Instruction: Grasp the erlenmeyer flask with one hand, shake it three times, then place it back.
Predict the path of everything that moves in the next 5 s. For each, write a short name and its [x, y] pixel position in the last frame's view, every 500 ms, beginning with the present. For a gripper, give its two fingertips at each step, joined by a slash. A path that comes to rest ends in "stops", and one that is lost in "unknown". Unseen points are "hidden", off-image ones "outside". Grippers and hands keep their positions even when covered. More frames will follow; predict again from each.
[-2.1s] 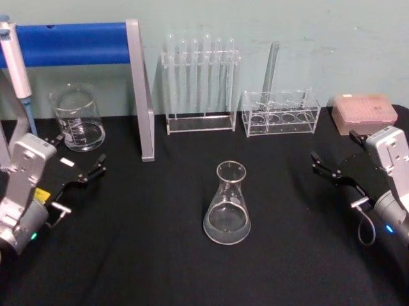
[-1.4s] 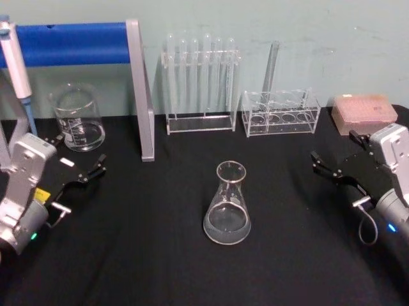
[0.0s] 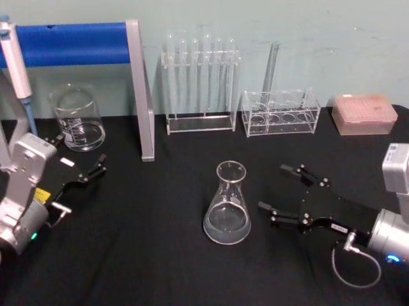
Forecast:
glass erlenmeyer flask: [228, 206] [228, 206] [228, 206] [228, 206] [228, 206] [228, 206] [228, 206] [228, 206] [231, 195] [238, 176] [244, 158]
robot's right gripper: [263, 206]/[284, 171] [243, 211]/[261, 176] [228, 205]/[247, 173] [221, 202]/[240, 171] [220, 199]/[238, 168] [218, 197]/[237, 167] [219, 196]/[237, 167] [220, 193]/[234, 170] [223, 188]/[231, 174] [225, 185]/[234, 172] [241, 143]/[254, 135]

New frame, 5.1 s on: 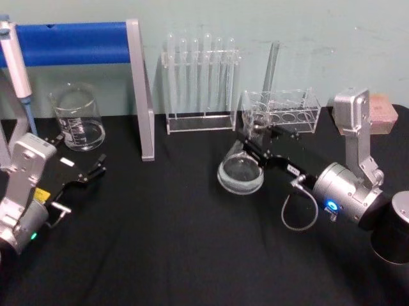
glass erlenmeyer flask: [245, 154] [261, 144] [276, 135] [280, 128] [222, 146] [241, 138] [285, 127] [298, 127] [268, 132] [260, 132] [276, 130]
robot's right gripper: [244, 133]/[258, 125] [277, 100]/[294, 95] [298, 103]/[316, 99] [278, 105]/[296, 100] [211, 125]/[226, 116] [219, 121]/[234, 112] [296, 103]/[314, 98] [308, 103]/[326, 99] [236, 121]/[252, 112] [214, 127]/[229, 117] [287, 106]/[305, 100]

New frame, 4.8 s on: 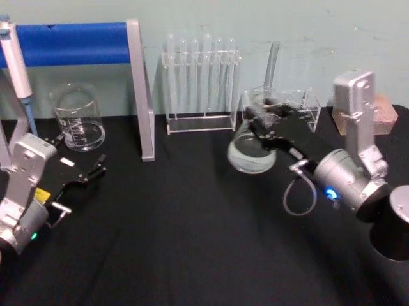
glass erlenmeyer flask: [255, 133] [307, 126] [269, 132] [255, 132] [253, 130] [306, 124] [282, 128] [228, 142] [229, 152] [230, 161] [230, 171]
robot's right gripper: [254, 112]/[270, 105] [316, 104]/[335, 99] [272, 108]/[289, 102] [209, 126]/[224, 116] [250, 110]/[266, 103] [315, 102]/[334, 98] [275, 106]/[292, 100] [223, 123]/[238, 113] [224, 125]/[239, 116] [224, 138]/[237, 128] [224, 155]/[235, 142]

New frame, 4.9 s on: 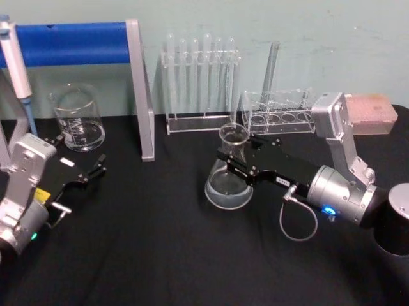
glass erlenmeyer flask: [230, 169] [229, 181] [227, 185] [226, 189] [225, 191] stops
robot's right gripper: [224, 151]/[236, 139] [222, 164]/[233, 151] [221, 168]/[232, 156] [219, 172]/[229, 159] [218, 175]/[228, 162] [219, 177]/[229, 164] [219, 178]/[229, 165] [218, 178]/[228, 165] [219, 178]/[229, 165] [214, 184]/[233, 160] [213, 187]/[235, 158]

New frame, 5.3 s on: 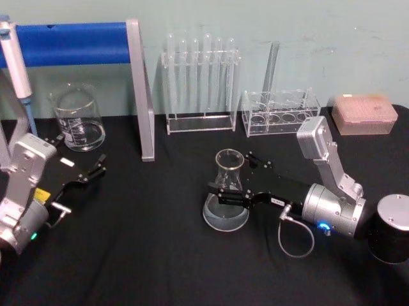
robot's right gripper: [213, 186]/[235, 158] [218, 194]/[240, 165] [240, 198]/[263, 169] [266, 168]/[297, 145] [281, 153]/[316, 140] [280, 157]/[315, 145] stops

